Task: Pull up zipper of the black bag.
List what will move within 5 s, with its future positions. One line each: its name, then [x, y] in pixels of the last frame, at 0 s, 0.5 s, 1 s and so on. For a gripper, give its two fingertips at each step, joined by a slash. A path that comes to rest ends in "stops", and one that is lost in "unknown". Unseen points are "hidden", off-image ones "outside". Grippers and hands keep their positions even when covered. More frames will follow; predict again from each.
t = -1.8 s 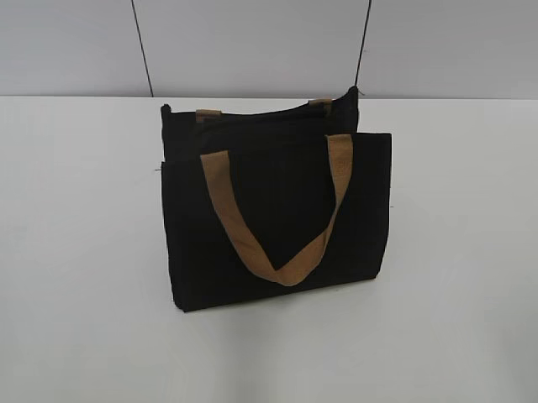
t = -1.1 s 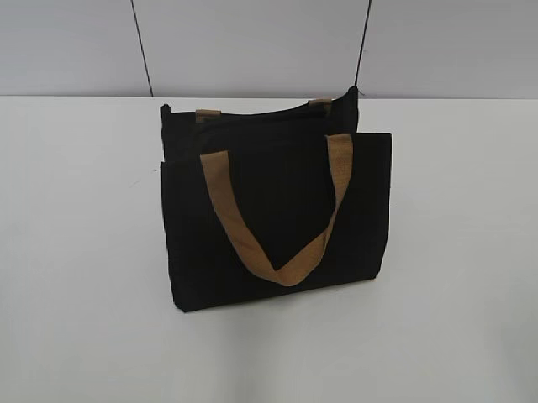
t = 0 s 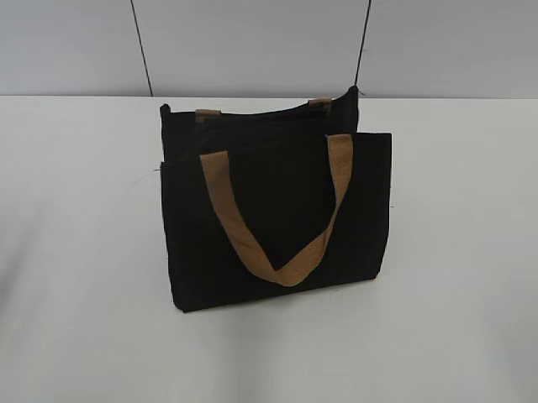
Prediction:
robot's left gripper: outside [102, 167]/[121, 181] [174, 208]/[186, 224] [193, 208]/[194, 209] [144, 123]/[145, 124] [134, 100]/[136, 102] [136, 100]/[137, 101] [135, 73]/[136, 74] [135, 66]/[136, 67] stops
robot's right gripper: outside outside outside outside outside outside [397, 121]/[445, 108] [171, 107]/[206, 102] [138, 126]/[174, 130] [151, 128]/[171, 131] [164, 146]/[164, 146]

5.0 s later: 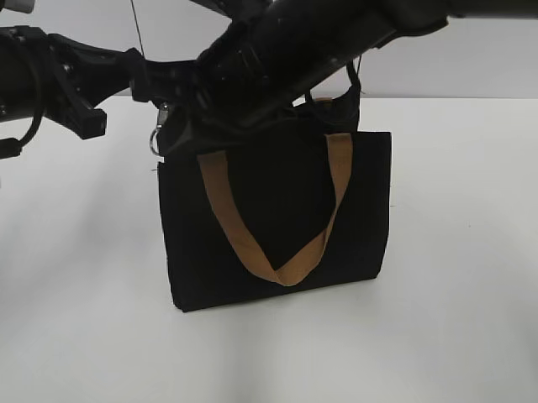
robot's left gripper: [136, 68]/[137, 69] [118, 101]/[119, 102] [103, 90]/[104, 91] [106, 103]/[107, 104] [108, 117]/[109, 117] [96, 125]/[118, 135] [101, 116]/[137, 128] [71, 177]/[114, 194] outside outside outside
robot's right gripper: [168, 144]/[168, 144] [201, 129]/[201, 129] [212, 114]/[212, 114] [300, 125]/[300, 125] [381, 120]/[381, 120] [372, 124]/[396, 108] [394, 82]/[437, 54] [486, 179]/[531, 139] outside outside outside

